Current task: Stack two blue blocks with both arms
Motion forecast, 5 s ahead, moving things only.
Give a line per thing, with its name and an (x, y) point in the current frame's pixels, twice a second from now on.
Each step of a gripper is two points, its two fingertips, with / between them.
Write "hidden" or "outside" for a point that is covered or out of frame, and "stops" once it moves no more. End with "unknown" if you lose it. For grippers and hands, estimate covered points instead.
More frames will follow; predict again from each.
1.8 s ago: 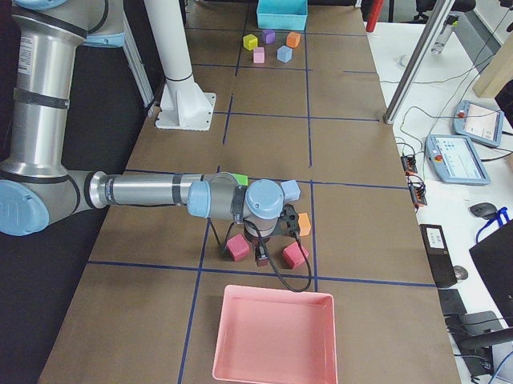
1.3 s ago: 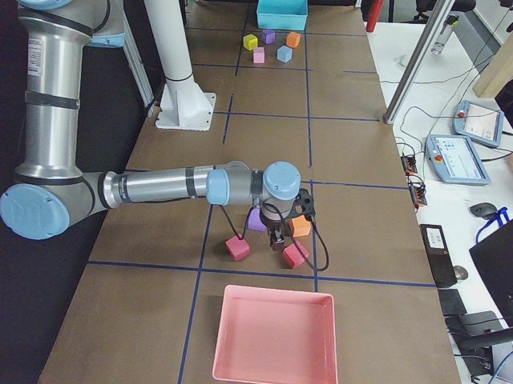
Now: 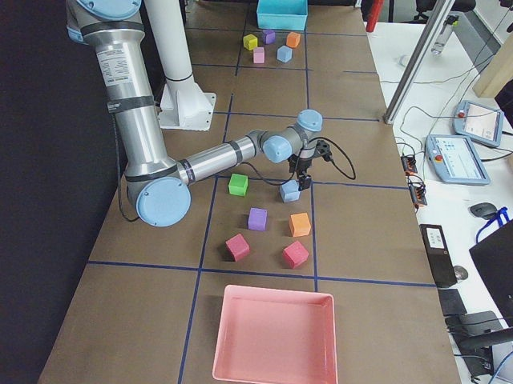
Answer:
light blue block: (290, 190) (290, 190) (291, 187) (292, 177) (294, 155) (294, 114) stops
robot's right gripper: (292, 173)/(301, 189) (288, 181)/(296, 198) (284, 185)/(292, 201) (286, 185)/(291, 194) (290, 147)/(293, 156) (292, 114)/(292, 121) (291, 111)/(290, 118) (291, 106)/(290, 117) (299, 96)/(299, 108) (314, 102)/(315, 117) (319, 149)/(327, 167)

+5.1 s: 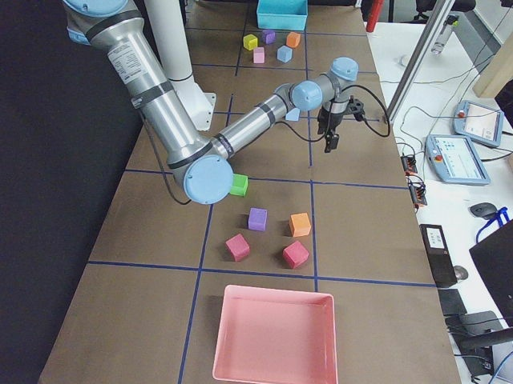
light blue block: (285, 54) (285, 54) (285, 54) (285, 54) (285, 54) (285, 54) (285, 54) (285, 54) (285, 55) (288, 57) (297, 62)
robot's left gripper: outside outside/(293, 0) (298, 9)/(292, 15) (300, 29)/(293, 35) (297, 42)/(289, 48) (294, 43)/(286, 48) (290, 47)/(282, 52) (287, 51)/(279, 57) (285, 53)/(278, 58) (286, 56)/(281, 60) (295, 61)/(292, 65)
robot's right gripper: (314, 166)/(324, 186) (287, 226)/(295, 252) (261, 243)/(265, 271) stops

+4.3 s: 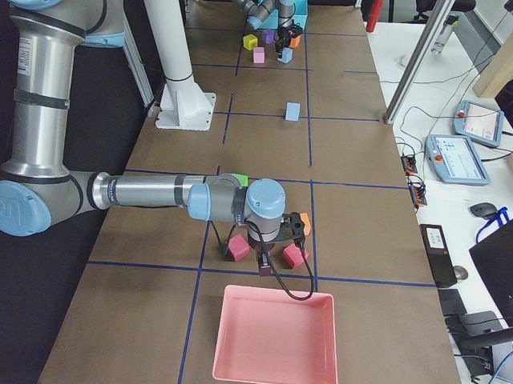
light blue block: (285, 55) (294, 60) (297, 71) (295, 86) (294, 100) stops
robot's left gripper: (285, 55)/(280, 59) (292, 59)/(287, 62) (294, 73)/(292, 78) (293, 94)/(293, 100) (291, 99)/(290, 106) (291, 99)/(290, 107) (292, 92)/(290, 104) (297, 65)/(293, 75) (307, 28)/(300, 35) outside/(292, 6) outside

